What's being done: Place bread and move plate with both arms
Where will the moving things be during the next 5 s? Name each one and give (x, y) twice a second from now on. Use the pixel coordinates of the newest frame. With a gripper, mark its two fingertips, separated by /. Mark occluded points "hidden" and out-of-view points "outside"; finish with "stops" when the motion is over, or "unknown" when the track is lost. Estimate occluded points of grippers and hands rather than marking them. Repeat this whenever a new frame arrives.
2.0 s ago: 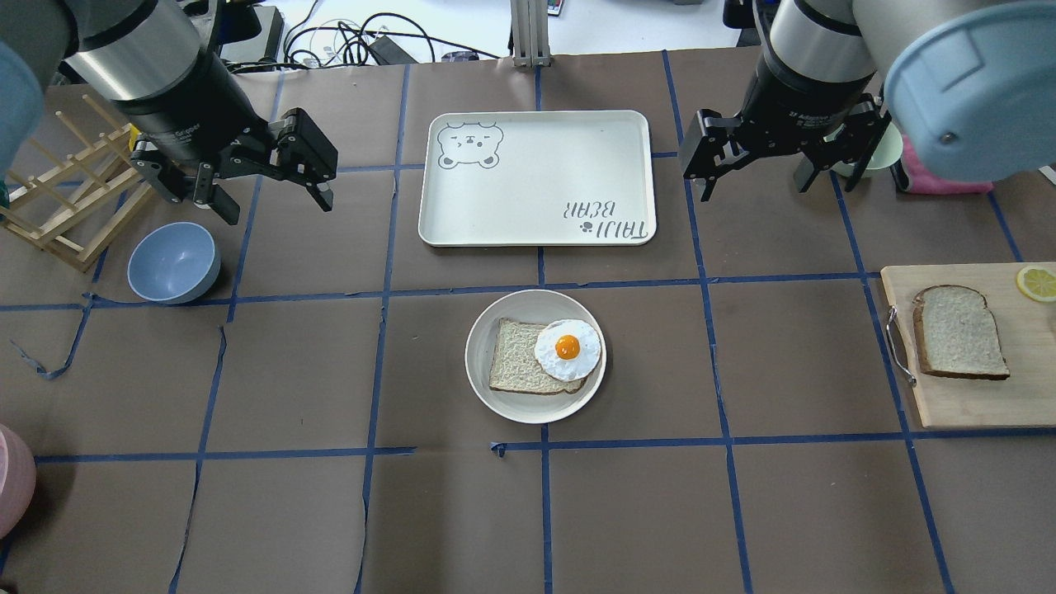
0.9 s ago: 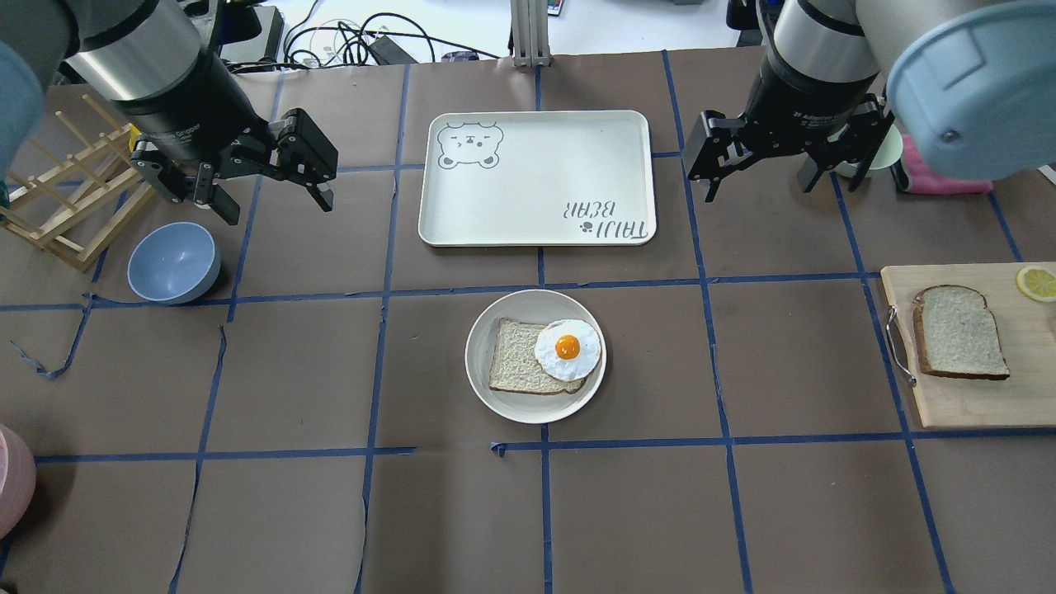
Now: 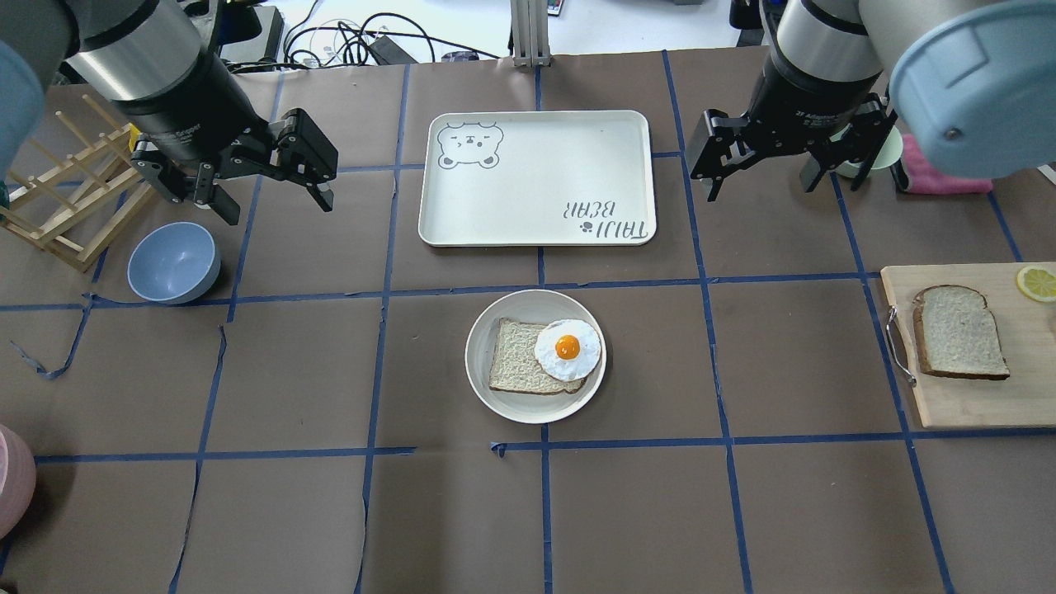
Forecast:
dark-crusted bread slice: (960, 332) (960, 332) (960, 332) (960, 332) (960, 332) (960, 332) (960, 332) (960, 332) (960, 332) (967, 337) (938, 316)
robot's right gripper: (713, 193)/(802, 185) (715, 193)/(804, 185) (721, 188)/(810, 181) (822, 175)/(909, 179) (941, 219)/(1013, 240) (982, 269)/(1043, 284) (968, 299)/(1024, 309) (957, 311)/(1007, 319) (954, 322)/(987, 327) (973, 329)/(982, 331) (993, 328)/(999, 329)

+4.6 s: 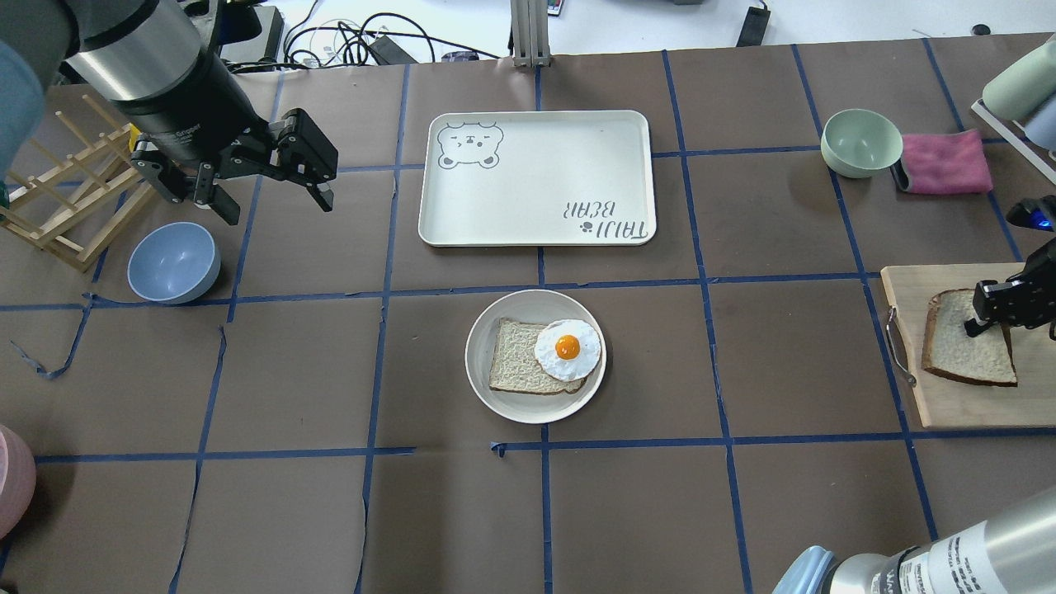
dark-crusted bread slice: (969, 338) (931, 310) (893, 282) (841, 261) (684, 295) (542, 328) (529, 335) (519, 340) (509, 345) (513, 357) (518, 362)
robot's right gripper: (978, 331)/(984, 331) (996, 325)/(1003, 326) (965, 292)/(971, 293) (836, 239)/(843, 240) (631, 262)/(637, 263) (544, 303)/(550, 304) (525, 325)/(531, 327) (522, 320)/(528, 322) (515, 320)/(520, 322) (518, 338)/(523, 339) (522, 343)/(527, 343)

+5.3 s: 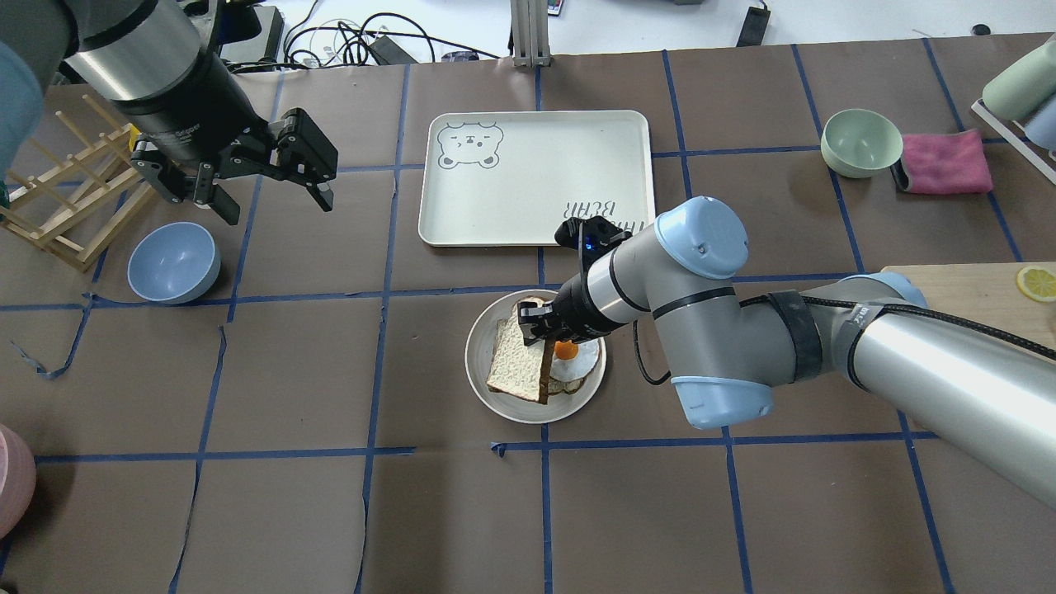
robot's left gripper: (241, 217)/(327, 205) (242, 217)/(327, 205) (242, 218)/(327, 205) (246, 217)/(331, 205) (248, 214)/(332, 202) (248, 214)/(332, 201) (291, 255)/(369, 233) (386, 326)/(452, 301) (421, 371)/(478, 348) (434, 381)/(480, 364) (464, 379)/(471, 376)
robot's right gripper: (531, 337)/(537, 338) (527, 332)/(559, 336) (519, 301)/(577, 307) (532, 234)/(596, 240) (606, 164)/(682, 162) (711, 132)/(802, 123) (709, 148)/(799, 143) (684, 155)/(771, 142) (699, 154)/(786, 143) stops

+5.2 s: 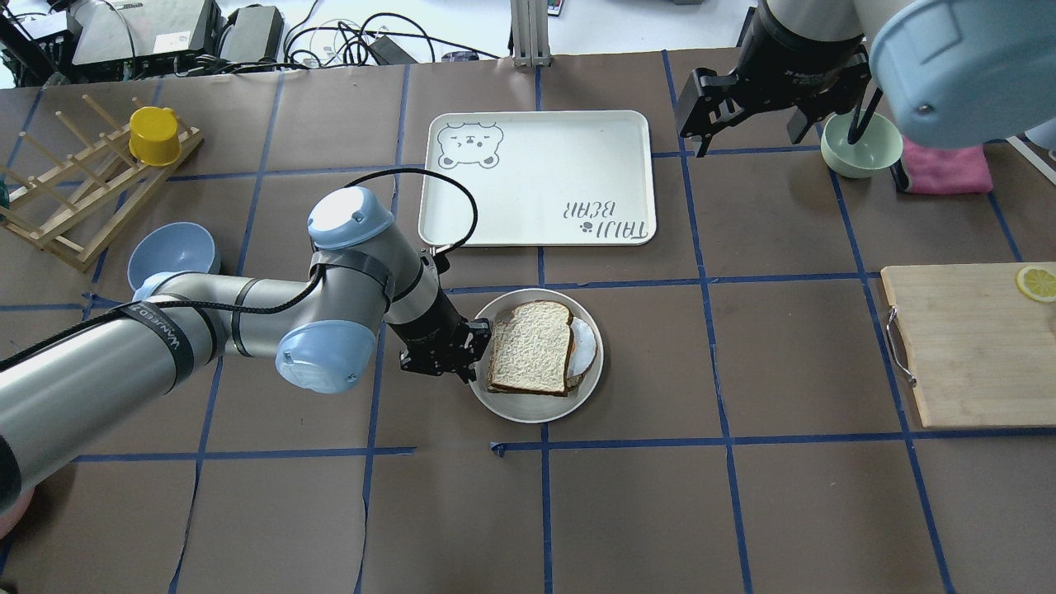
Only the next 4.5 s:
dark-crusted bread slice: (531, 348) (535, 307) (531, 240) (528, 178) (535, 163) stops
round white plate: (533, 355) (535, 313) (530, 246) (527, 184) (534, 167) (538, 177) stops
pale bread slice: (531, 356) (534, 315) (529, 248) (527, 186) (536, 170) stops
fried egg: (563, 346) (566, 306) (562, 240) (558, 178) stops
robot's left gripper: (468, 376)/(470, 375) (468, 348)/(471, 347) (459, 265)/(461, 264) (466, 207)/(468, 206) (480, 192)/(482, 191) (480, 201)/(484, 198) (449, 185)/(487, 158) (369, 210)/(437, 175) (267, 264)/(356, 242) (240, 192)/(326, 181)

